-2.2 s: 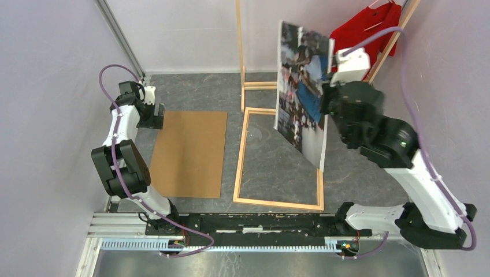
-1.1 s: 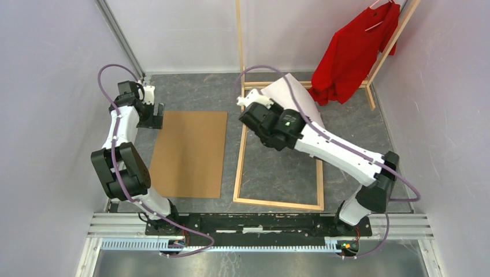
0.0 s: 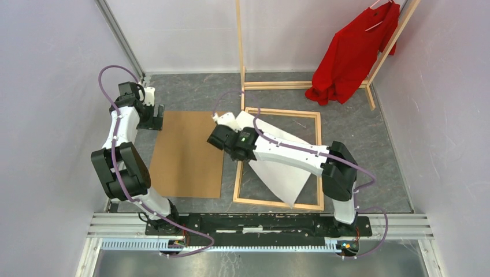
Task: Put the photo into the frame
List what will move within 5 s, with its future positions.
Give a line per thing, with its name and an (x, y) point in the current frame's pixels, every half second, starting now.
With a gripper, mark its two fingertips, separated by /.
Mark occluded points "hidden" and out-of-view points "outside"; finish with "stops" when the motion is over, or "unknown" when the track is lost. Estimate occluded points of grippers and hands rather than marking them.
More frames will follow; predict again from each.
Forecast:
robot's right gripper: (242, 149)/(242, 149) (244, 130)/(244, 130) (238, 119)/(238, 119) (257, 122)/(257, 122) (267, 128)/(267, 128) (269, 134)/(269, 134) (267, 136)/(267, 136) (263, 130)/(274, 139) (254, 125)/(273, 134) (258, 114)/(271, 119) (274, 114)/(275, 114)

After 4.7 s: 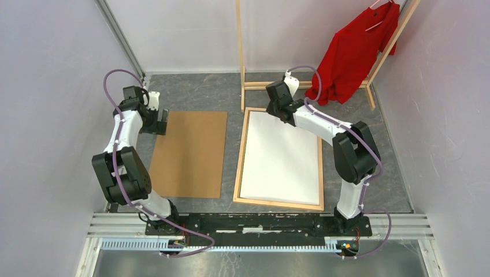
robot's left gripper: (143, 131)/(164, 134) (143, 132)/(164, 134) (144, 134)/(165, 136) (145, 135)/(165, 137) (145, 135)/(165, 137) (144, 134)/(165, 137) (144, 134)/(165, 136) (165, 130)/(184, 136) (198, 127)/(213, 138) (211, 118)/(226, 129) (223, 112)/(237, 123)
robot's right gripper: (272, 108)/(274, 109) (274, 118)/(275, 118) (275, 117)/(276, 117) (274, 115)/(275, 115) (274, 115)/(275, 115) (281, 112)/(285, 113) (297, 115)/(300, 116) (297, 116)/(300, 117) (297, 117)/(299, 117) (282, 113)/(284, 113) (283, 117)/(285, 117)

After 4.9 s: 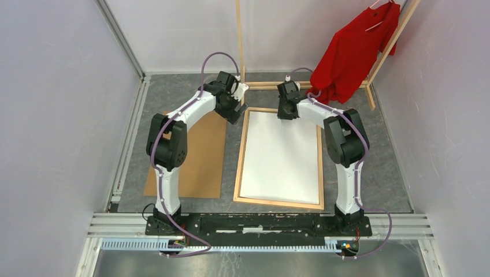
photo print with white back: (281, 158) (281, 158) (281, 158) (281, 158) (281, 158) (280, 158) (276, 160) (276, 160) (275, 159) (270, 156) (266, 154)
wooden picture frame: (280, 158) (280, 158) (280, 158) (280, 158) (280, 158) (279, 159) (276, 160) (276, 160) (275, 160) (272, 159) (270, 157)
red shirt on hanger: (353, 54) (353, 54) (354, 54) (355, 54) (360, 59) (361, 60) (355, 57) stops
robot's left gripper: (221, 112)/(236, 123) (231, 111)/(245, 122) (244, 98)/(258, 109) (244, 103)/(257, 114) (240, 98)/(255, 110) (231, 127)/(244, 138) (236, 132)/(245, 139) (220, 123)/(232, 130) (227, 134)/(237, 142) (218, 132)/(229, 140) (228, 133)/(238, 141)
robot's right gripper: (283, 117)/(285, 117) (283, 118)/(285, 118) (283, 118)/(285, 118) (282, 114)/(288, 116) (288, 108)/(302, 111) (312, 132)/(330, 138) (301, 139)/(318, 145) (306, 144)/(322, 151) (302, 145)/(317, 153) (302, 138)/(307, 150) (294, 136)/(294, 145)

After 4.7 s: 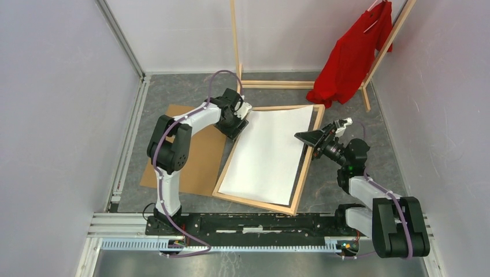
photo print with white back: (267, 155) (265, 153) (264, 152) (256, 147) (248, 142) (242, 143) (239, 141) (232, 137) (195, 121) (190, 117) (189, 112)
wooden picture frame: (270, 158) (269, 155) (268, 153) (262, 146) (256, 138) (255, 137) (255, 138) (256, 145) (259, 148) (264, 153) (266, 155)
clear glazing sheet: (270, 158) (269, 155) (268, 153) (262, 146) (256, 138) (255, 137) (255, 138) (256, 145) (259, 148) (264, 153) (266, 155)
robot's left gripper: (225, 133)/(236, 141) (225, 132)/(239, 142) (249, 108)/(263, 120) (276, 113)/(287, 121) (264, 118)/(275, 129) (253, 118)/(262, 127) (252, 124)/(252, 124) (234, 114)/(234, 114) (207, 97)/(207, 97) (200, 97)/(200, 97) (193, 93)/(193, 93)
robot's right gripper: (295, 135)/(295, 144) (294, 131)/(295, 140) (290, 127)/(289, 136) (279, 116)/(278, 123) (268, 106)/(267, 112) (265, 106)/(265, 112) (266, 109)/(266, 114) (280, 122)/(282, 127) (284, 133)/(287, 136) (296, 146)/(301, 148) (301, 148)/(313, 148)

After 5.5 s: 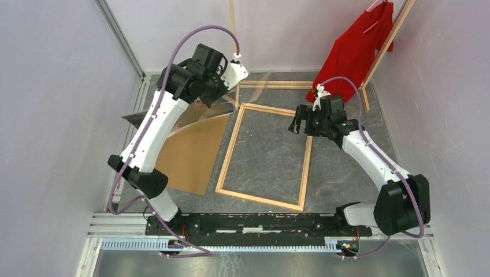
photo print with white back: (188, 106) (193, 127) (194, 132) stops
robot's left gripper: (214, 96)/(214, 96) (247, 143)/(253, 154) (218, 132)/(226, 147) (207, 136)/(215, 152) (205, 137)/(212, 154) (203, 137)/(211, 154) (202, 135)/(210, 152) (203, 126)/(211, 143) (206, 128)/(213, 144) (209, 129)/(216, 145) (210, 127)/(217, 143)
robot's right gripper: (290, 129)/(308, 130) (281, 151)/(294, 156) (274, 165)/(286, 173) (254, 174)/(266, 184) (246, 166)/(254, 177) (252, 157)/(257, 164) (260, 146)/(260, 146) (270, 151)/(270, 151) (282, 155)/(282, 155) (292, 149)/(292, 149) (295, 145)/(295, 145)

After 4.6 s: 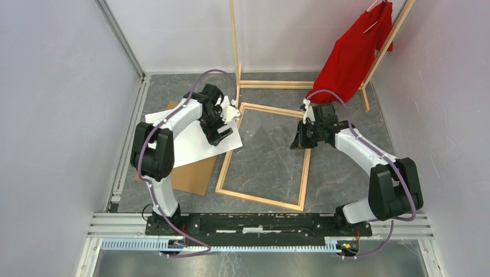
robot's right gripper: (292, 147)/(292, 147) (296, 144)/(296, 144) (300, 144)/(300, 144) (299, 142)/(299, 142) (296, 137)/(296, 137) (298, 140)/(298, 140) (298, 145)/(298, 145) (298, 147)/(298, 147) (288, 156)/(291, 158) (287, 153)/(287, 153) (288, 155)/(288, 155)

